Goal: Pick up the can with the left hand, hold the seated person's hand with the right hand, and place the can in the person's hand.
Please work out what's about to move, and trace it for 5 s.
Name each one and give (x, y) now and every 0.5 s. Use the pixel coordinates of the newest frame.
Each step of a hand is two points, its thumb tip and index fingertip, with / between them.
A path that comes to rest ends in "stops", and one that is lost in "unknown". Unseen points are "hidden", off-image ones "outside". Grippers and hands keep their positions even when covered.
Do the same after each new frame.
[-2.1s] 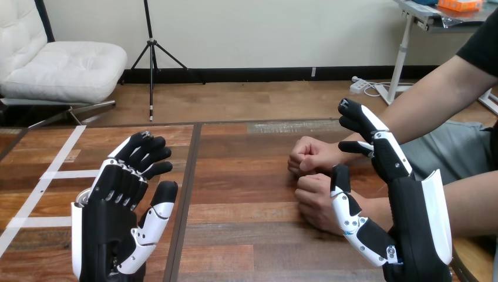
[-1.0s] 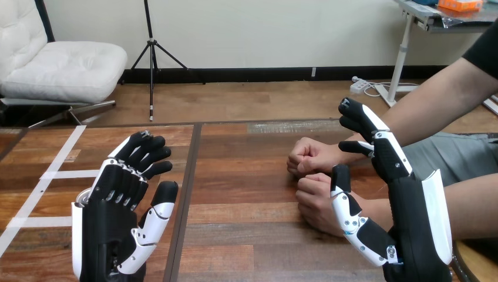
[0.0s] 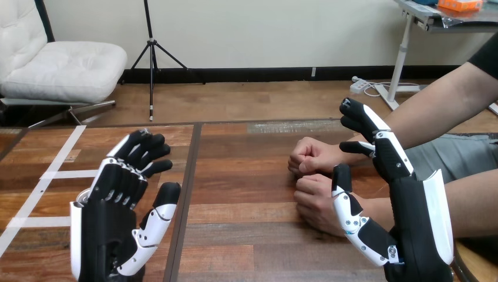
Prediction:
left robot hand: (173, 185)/(145, 132) (164, 179)/(130, 119) (154, 177)/(103, 111) (148, 177)/(74, 108) (146, 178)/(49, 108) (144, 180)/(42, 117) (143, 183)/(40, 128) (143, 186)/(45, 138) (148, 191)/(61, 146) (159, 197)/(81, 154) (158, 195)/(84, 156)
right robot hand: (342, 166)/(345, 101) (342, 166)/(345, 101) (342, 165)/(346, 101) (342, 165)/(345, 100) (341, 164)/(344, 100) (340, 163)/(342, 99) (339, 162)/(341, 98) (339, 161)/(340, 98) (339, 161)/(338, 101) (338, 162)/(335, 102) (338, 163)/(335, 104)

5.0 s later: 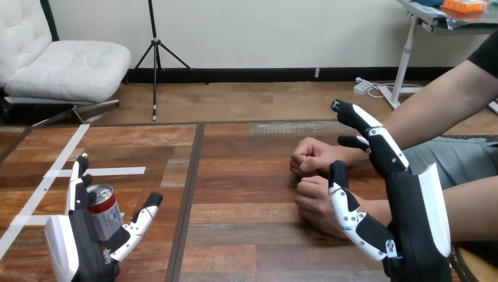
left robot hand: (158, 195)/(84, 156) (158, 195)/(83, 156) (159, 196)/(83, 156) (157, 196)/(81, 157) (155, 196)/(80, 158) (153, 196)/(79, 158) (160, 195)/(87, 151) (166, 195)/(93, 143) (162, 195)/(85, 142) (159, 196)/(77, 142) (151, 196)/(62, 148)

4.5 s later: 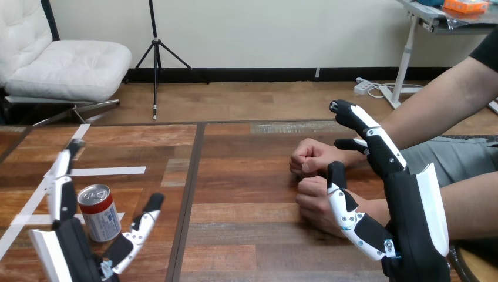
left robot hand: (159, 196)/(77, 142) (151, 196)/(62, 148) (144, 197)/(48, 154) (137, 198)/(37, 161) (140, 198)/(47, 168) (142, 198)/(53, 171) (142, 199)/(54, 172) (135, 192)/(48, 164) (142, 186)/(56, 160) (143, 188)/(77, 162) (144, 189)/(97, 165)
right robot hand: (335, 164)/(332, 104) (335, 164)/(332, 105) (335, 164)/(332, 106) (335, 164)/(331, 106) (334, 164)/(329, 107) (334, 164)/(329, 107) (334, 164)/(328, 108) (333, 165)/(326, 111) (331, 167)/(324, 114) stops

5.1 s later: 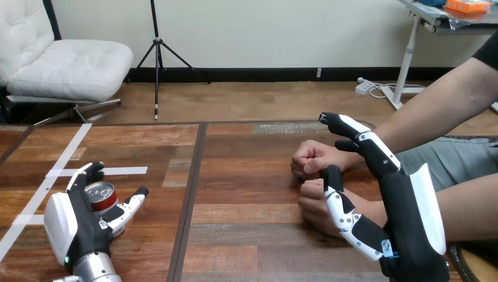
red and silver drink can: (105, 210) (109, 215) (112, 219) (114, 223) (115, 225) (117, 229) (120, 232) (128, 238) (134, 236) (141, 235) (141, 235)
left robot hand: (145, 189)/(101, 165) (148, 193)/(111, 172) (151, 196)/(120, 179) (153, 198)/(125, 184) (154, 199)/(126, 188) (157, 201)/(129, 190) (161, 203)/(132, 192) (174, 200)/(146, 188) (182, 187)/(153, 173) (191, 175)/(160, 159) (192, 177)/(161, 160)

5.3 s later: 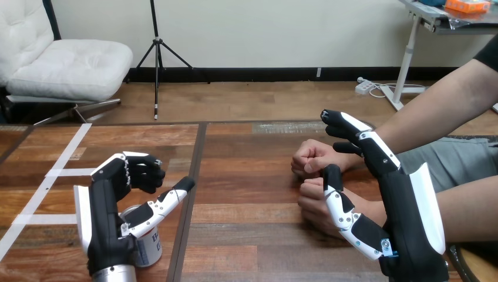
left robot hand: (191, 181)/(160, 163) (194, 192)/(163, 162) (199, 196)/(156, 154) (197, 196)/(136, 144) (197, 201)/(130, 145) (196, 202)/(129, 146) (189, 206)/(129, 155) (180, 213)/(130, 168) (171, 227)/(132, 189) (177, 237)/(135, 194) (177, 246)/(133, 196)
right robot hand: (331, 166)/(324, 115) (331, 167)/(323, 115) (330, 169)/(323, 117) (329, 170)/(323, 118) (327, 171)/(321, 118) (326, 171)/(321, 118) (325, 172)/(319, 119) (324, 172)/(318, 120) stops

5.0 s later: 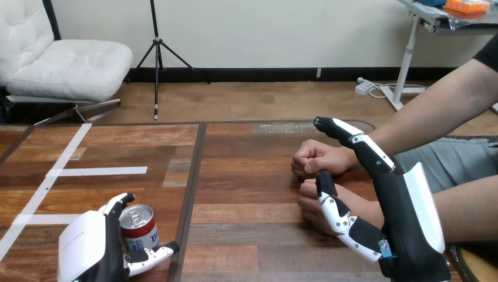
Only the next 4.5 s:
red and silver drink can: (141, 235) (141, 235) (141, 235) (138, 239) (138, 241) (142, 240) (152, 233) (167, 221) (184, 203) (191, 200)
left robot hand: (177, 246)/(133, 196) (177, 247)/(136, 199) (172, 242)/(141, 201) (167, 236)/(137, 205) (169, 237)/(138, 206) (172, 237)/(141, 206) (182, 231)/(149, 200) (197, 222)/(160, 186) (215, 209)/(177, 168) (223, 207)/(186, 165)
right robot hand: (323, 172)/(316, 122) (322, 173)/(315, 123) (322, 175)/(314, 125) (322, 175)/(314, 126) (322, 175)/(314, 126) (322, 175)/(315, 125) (322, 176)/(316, 124) (322, 176)/(316, 124) (321, 176)/(316, 124) (311, 187)/(308, 133)

